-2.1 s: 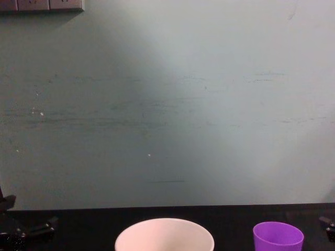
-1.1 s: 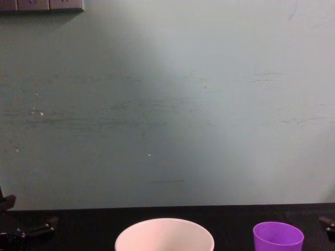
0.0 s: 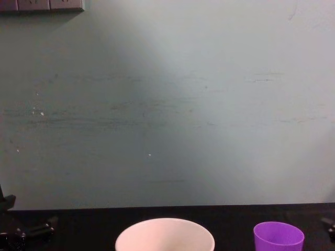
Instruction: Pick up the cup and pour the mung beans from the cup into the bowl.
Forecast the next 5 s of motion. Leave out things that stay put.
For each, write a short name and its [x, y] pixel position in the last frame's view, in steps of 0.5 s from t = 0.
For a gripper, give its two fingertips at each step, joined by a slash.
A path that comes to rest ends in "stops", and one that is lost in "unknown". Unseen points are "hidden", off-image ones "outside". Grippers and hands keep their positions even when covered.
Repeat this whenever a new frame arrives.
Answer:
purple plastic cup: [276, 250] [276, 250] [276, 250] [276, 250] [276, 250] [275, 250] [274, 250] [274, 238] [276, 207] [276, 194] [274, 193]
right gripper: [323, 222]/[334, 203] [311, 233]/[330, 219] [299, 244]/[326, 235] [283, 250]/[315, 241] [267, 250]/[301, 237] [263, 250]/[294, 238] [259, 250]/[287, 239] [257, 237]/[283, 226] [258, 202]/[283, 192] [257, 187]/[283, 178] [257, 185]/[282, 177]

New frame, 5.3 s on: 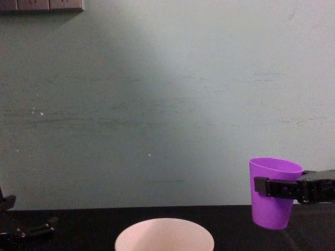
purple plastic cup: [274, 192] [274, 192] [274, 192] [274, 192] [274, 192] [274, 192] [274, 192] [274, 192] [274, 192] [273, 191] [253, 185]
right gripper: [256, 184]/[282, 176] [256, 184]/[282, 176] [256, 184]/[282, 176] [256, 184]/[282, 176] [256, 184]/[282, 176] [256, 184]/[282, 176] [256, 184]/[282, 176] [256, 184]/[282, 176] [256, 184]/[282, 176] [254, 184]/[280, 174] [236, 189]/[259, 168]

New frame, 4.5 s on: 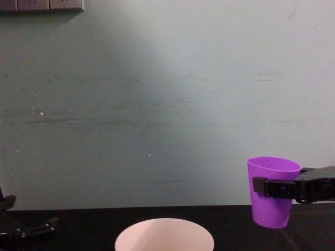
purple plastic cup: [273, 191] [253, 185] [233, 180] [215, 182] [199, 187] [189, 194] [181, 198] [179, 202] stops
mung beans: hidden hidden hidden hidden [210, 187] hidden [181, 210] [179, 214] [176, 217] [174, 219] [173, 220]
right gripper: [254, 184]/[280, 174] [236, 189]/[259, 168] [217, 194]/[238, 162] [203, 198]/[218, 161] [191, 204]/[199, 164] [182, 212]/[183, 170] [175, 219]/[173, 179] [173, 222]/[168, 183] [175, 223]/[167, 184] stops

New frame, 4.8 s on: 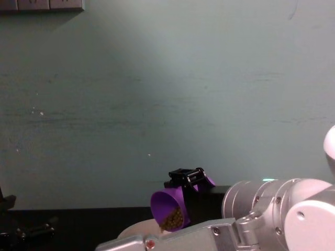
purple plastic cup: [179, 204] [178, 204] [178, 204] [179, 204] [179, 203] [179, 201] [180, 200] [182, 199] [182, 196] [191, 189] [213, 179]
mung beans: [173, 220] [173, 220] [173, 220] [175, 220] [175, 219] [174, 218] [171, 223] [169, 228] hidden hidden hidden
right gripper: [175, 223]/[165, 185] [174, 223]/[165, 185] [174, 223]/[164, 185] [176, 223]/[165, 185] [176, 222]/[165, 184] [176, 221]/[163, 183] [177, 220]/[162, 184] [179, 220]/[161, 186] [180, 217]/[160, 185] [188, 210]/[172, 177] [208, 197]/[203, 162]

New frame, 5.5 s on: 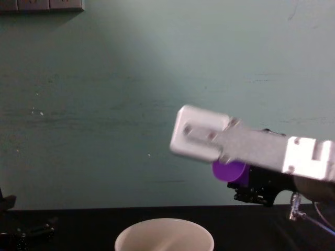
purple plastic cup: [236, 168] [251, 176] [257, 171] [256, 171] [258, 192] [255, 211] [253, 222] [251, 232] [249, 240] stops
right gripper: [228, 185]/[235, 147] [232, 180]/[259, 157] [237, 170]/[266, 156] [237, 170]/[266, 156] [240, 190]/[269, 177] [238, 207]/[266, 197] [236, 206]/[267, 195] [234, 205]/[267, 194] [237, 205]/[273, 193] [261, 208]/[298, 196] [285, 211]/[323, 199]

